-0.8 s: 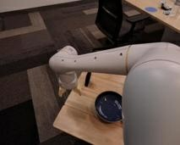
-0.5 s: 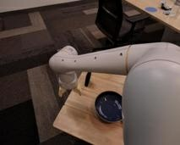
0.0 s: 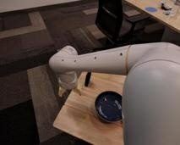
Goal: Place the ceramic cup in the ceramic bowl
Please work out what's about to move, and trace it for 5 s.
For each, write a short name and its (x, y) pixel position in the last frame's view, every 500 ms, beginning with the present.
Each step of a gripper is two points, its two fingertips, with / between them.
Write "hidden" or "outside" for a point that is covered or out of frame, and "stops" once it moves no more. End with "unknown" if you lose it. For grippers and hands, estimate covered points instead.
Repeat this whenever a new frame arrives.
robot's right gripper: (63, 96)/(80, 93) (63, 96)/(80, 93) (63, 96)/(80, 93) (63, 96)/(80, 93) (74, 87)/(91, 85) (99, 75)/(117, 74) (99, 75)/(116, 74) (115, 71)/(133, 71) (129, 75)/(146, 76) (127, 78)/(143, 79) (127, 82)/(140, 83)

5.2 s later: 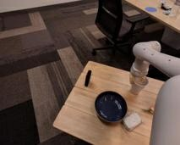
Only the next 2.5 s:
white ceramic cup: (139, 84) (130, 81) (120, 82) (117, 93) (117, 98) (115, 99)
robot's right gripper: (131, 82)/(136, 82) (124, 79)/(125, 79) (111, 83)/(112, 82) (109, 93)/(110, 93) (109, 99)/(110, 98) (105, 102)/(110, 98)

